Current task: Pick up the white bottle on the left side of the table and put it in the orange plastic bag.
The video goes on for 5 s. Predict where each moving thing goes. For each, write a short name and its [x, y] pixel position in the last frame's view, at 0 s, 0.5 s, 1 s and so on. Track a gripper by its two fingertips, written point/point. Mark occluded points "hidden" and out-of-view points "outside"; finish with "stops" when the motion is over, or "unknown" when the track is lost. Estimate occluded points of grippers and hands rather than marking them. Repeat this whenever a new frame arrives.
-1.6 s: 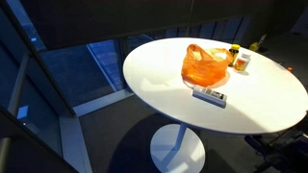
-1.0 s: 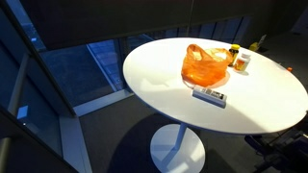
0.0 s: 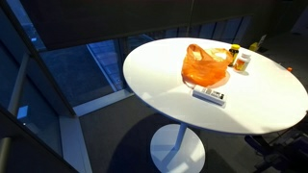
gripper: [290, 1]/outside [266, 26]/[253, 27] [250, 41]/[237, 47] [246, 54]/[233, 63] [246, 54]/[233, 63] [236, 61]/[223, 70] [221, 76]/[209, 86] [218, 84]/[206, 93] [217, 88]/[204, 97] [216, 89]/[203, 99] [213, 93]/[204, 98]

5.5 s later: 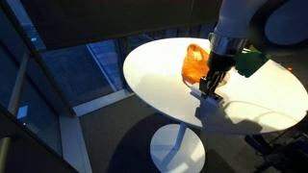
long white box: [207, 95] [203, 86] [201, 72] [203, 57] [206, 45] [211, 43] [210, 45] [209, 48] [208, 53] [207, 60] [205, 66]
gripper: [211, 92]/[204, 97] [208, 84]/[200, 88] [206, 70]/[198, 74] [207, 55]/[199, 58] [210, 45]/[202, 47] [216, 43]/[207, 44] [216, 46]/[207, 47] [214, 46]/[205, 47] [212, 51]/[203, 51] [212, 58]/[203, 59] [211, 64]/[202, 66]

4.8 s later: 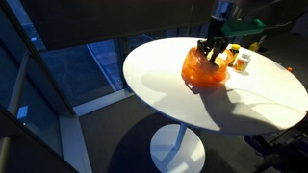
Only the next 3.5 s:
gripper: [211, 62]/[202, 63] [211, 67]/[203, 69] [217, 65]/[201, 69] [225, 59]/[208, 65] [229, 45]/[212, 51] [238, 26]/[221, 30] [257, 8]/[238, 11] outside

